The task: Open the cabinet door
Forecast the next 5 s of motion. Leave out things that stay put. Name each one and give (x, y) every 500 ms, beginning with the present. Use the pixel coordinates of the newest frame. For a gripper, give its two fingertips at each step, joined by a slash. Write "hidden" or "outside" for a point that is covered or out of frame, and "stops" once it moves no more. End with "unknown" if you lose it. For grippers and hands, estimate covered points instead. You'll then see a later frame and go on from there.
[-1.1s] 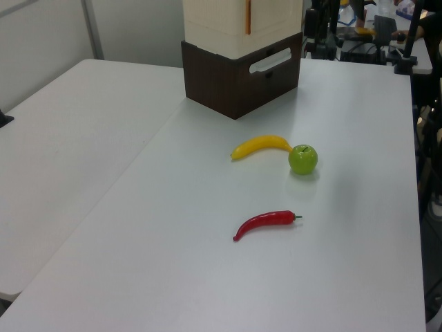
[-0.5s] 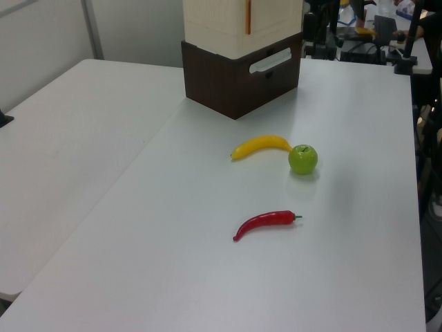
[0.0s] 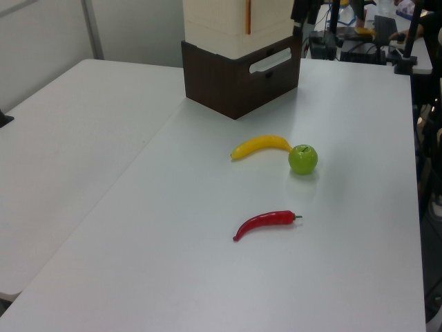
gripper: (313, 25)/(299, 37) (297, 16)/(280, 26) (278, 16)/(260, 25) (266, 13)/(247, 20) (261, 13)/(246, 19) (259, 16)/(245, 22) (252, 19)/(245, 22) (251, 20)/(248, 21) (252, 20)/(248, 21) (256, 21)/(253, 23) (266, 21)/(251, 29)

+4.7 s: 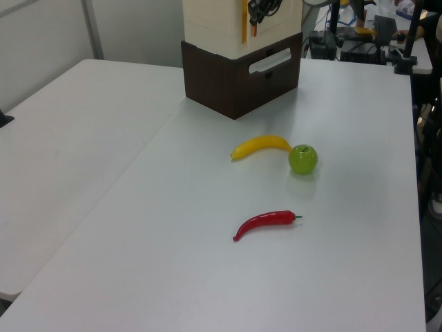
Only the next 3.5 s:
cream cabinet door with orange handle: (275, 8) (277, 9) (280, 9) (281, 10) (285, 10) (294, 11) (307, 11) (321, 9)
gripper: (258, 22)/(254, 24) (271, 17)/(251, 27) outside outside outside outside/(257, 4) outside/(284, 8) (302, 11)/(287, 22)

